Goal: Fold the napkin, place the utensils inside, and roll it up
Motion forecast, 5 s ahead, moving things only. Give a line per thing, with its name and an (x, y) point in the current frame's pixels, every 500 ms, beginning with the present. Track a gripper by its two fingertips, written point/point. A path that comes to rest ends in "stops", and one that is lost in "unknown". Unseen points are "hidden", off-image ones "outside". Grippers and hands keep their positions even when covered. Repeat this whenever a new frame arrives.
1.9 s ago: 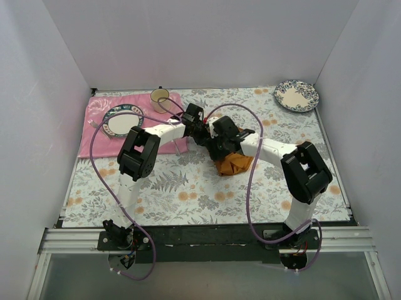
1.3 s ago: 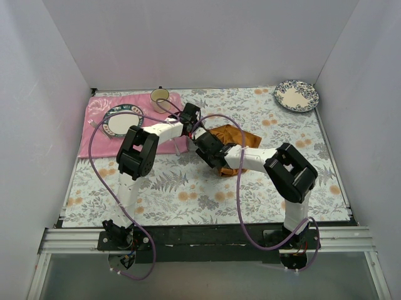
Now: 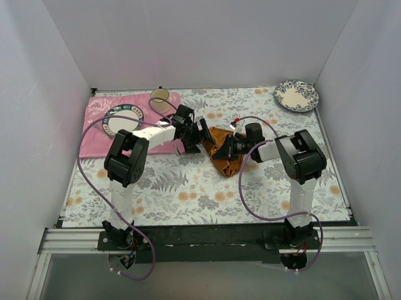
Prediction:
orange-brown cloth napkin: (226, 150) (225, 150) (225, 149) (226, 147) (226, 147) (227, 146) (226, 145) (224, 143) (221, 144) (217, 145) (217, 144)
robot's left gripper: (200, 152)/(214, 143) (205, 151)/(216, 141) (212, 147)/(216, 143) (213, 142)/(215, 140) (214, 143)/(216, 141) (214, 143)/(216, 141) (214, 143)/(216, 141) (212, 141)/(215, 139) (203, 144)/(213, 138) (196, 144)/(208, 135) (198, 149)/(209, 139)
robot's right gripper: (213, 157)/(213, 157) (213, 155)/(214, 156) (213, 154)/(213, 155) (217, 145)/(223, 146) (212, 154)/(224, 147) (208, 156)/(220, 148) (214, 150)/(219, 147) (217, 146)/(217, 145) (215, 146)/(216, 145) (212, 149)/(213, 149) (211, 148)/(212, 148)

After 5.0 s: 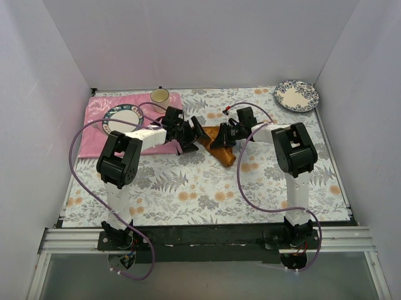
robot's left gripper: (198, 148)/(210, 139) (209, 136)/(212, 133) (210, 134)/(213, 131) (209, 133)/(212, 131) (209, 133)/(211, 131) (210, 133)/(212, 131) (210, 132)/(213, 130) (202, 117)/(207, 112) (192, 116)/(200, 109) (197, 139)/(204, 133) (211, 131)/(215, 128)
robot's right gripper: (211, 148)/(212, 148) (212, 148)/(212, 148) (213, 148)/(214, 148) (215, 144)/(221, 144) (212, 142)/(222, 133) (213, 151)/(219, 139) (219, 144)/(220, 141) (217, 146)/(218, 144) (213, 147)/(215, 146) stops

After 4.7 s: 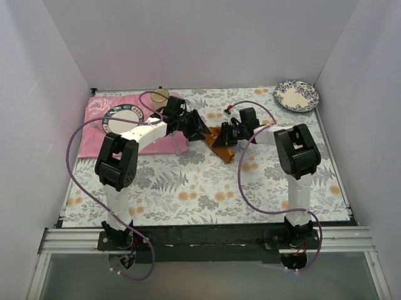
orange-brown cloth napkin: (217, 142) (217, 145) (219, 146) (220, 146) (219, 145) (219, 142) (219, 139) (222, 139) (225, 140) (226, 139) (228, 139)
robot's left gripper: (205, 138)/(211, 133) (211, 133)/(215, 130) (210, 132)/(213, 129) (210, 131)/(213, 129) (211, 131)/(214, 129) (211, 125)/(214, 122) (206, 112)/(212, 107) (204, 123)/(209, 118) (216, 126)/(220, 122) (216, 139)/(220, 137) (216, 138)/(220, 135)
robot's right gripper: (213, 146)/(214, 146) (213, 149)/(214, 150) (215, 146)/(221, 147) (209, 147)/(219, 138) (213, 150)/(220, 139) (218, 143)/(220, 141) (218, 141)/(219, 139) (219, 139)/(220, 139) (223, 141)/(223, 141) (228, 141)/(229, 142) (228, 137)/(232, 140)

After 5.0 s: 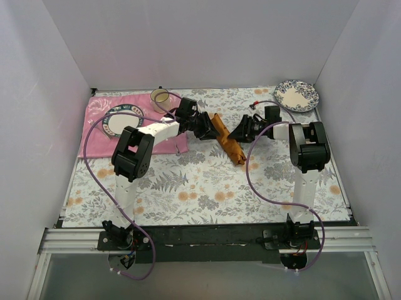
robot's left gripper: (217, 138)/(220, 135) (217, 138)/(221, 135) (218, 139)/(221, 136) (220, 136)/(224, 133) (222, 126)/(224, 123) (221, 125)/(224, 121) (204, 113)/(209, 106) (192, 136)/(197, 129) (192, 133)/(197, 127) stops
robot's right gripper: (229, 137)/(232, 139) (233, 138)/(237, 139) (235, 138)/(240, 138) (245, 143)/(252, 141) (242, 154)/(245, 153) (243, 153)/(246, 152) (226, 139)/(238, 133) (224, 143)/(234, 135) (228, 142)/(237, 135) (232, 138)/(233, 137) (223, 138)/(224, 137)

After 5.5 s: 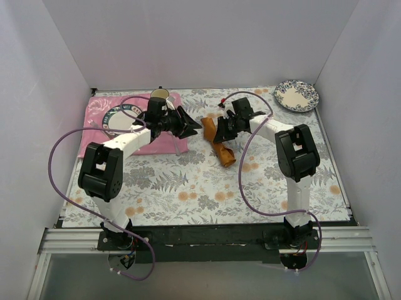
robot's left gripper: (197, 132)/(201, 127) (206, 129)/(209, 125) (215, 140)/(218, 136) (218, 131)/(221, 128) (218, 134)/(220, 131) stops
robot's right gripper: (214, 142)/(215, 142) (213, 146)/(214, 147) (218, 145)/(218, 146) (218, 147)/(219, 147) (219, 147)/(221, 148) (219, 147)/(227, 148) (219, 156)/(227, 155) (223, 159)/(233, 156) (220, 158)/(226, 157) (220, 165)/(224, 165) (214, 170)/(217, 169)

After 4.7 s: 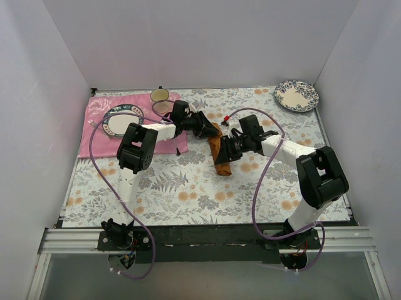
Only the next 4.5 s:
orange-brown cloth napkin: (219, 149) (219, 149) (219, 149) (219, 149) (219, 149) (219, 149) (218, 150) (209, 152) (204, 150) (204, 150)
robot's left gripper: (216, 134)/(218, 131) (217, 130)/(219, 127) (216, 118)/(218, 115) (215, 127)/(217, 123) (215, 120)/(219, 114) (202, 123)/(208, 118) (192, 139)/(199, 135) (192, 139)/(198, 134) (191, 138)/(198, 132) (175, 103)/(187, 99)
robot's right gripper: (215, 163)/(218, 162) (215, 172)/(218, 171) (214, 169)/(217, 169) (213, 164)/(215, 163) (222, 158)/(230, 156) (238, 157)/(243, 157) (231, 165)/(235, 164) (208, 170)/(212, 169) (198, 171)/(204, 168) (239, 138)/(260, 131)

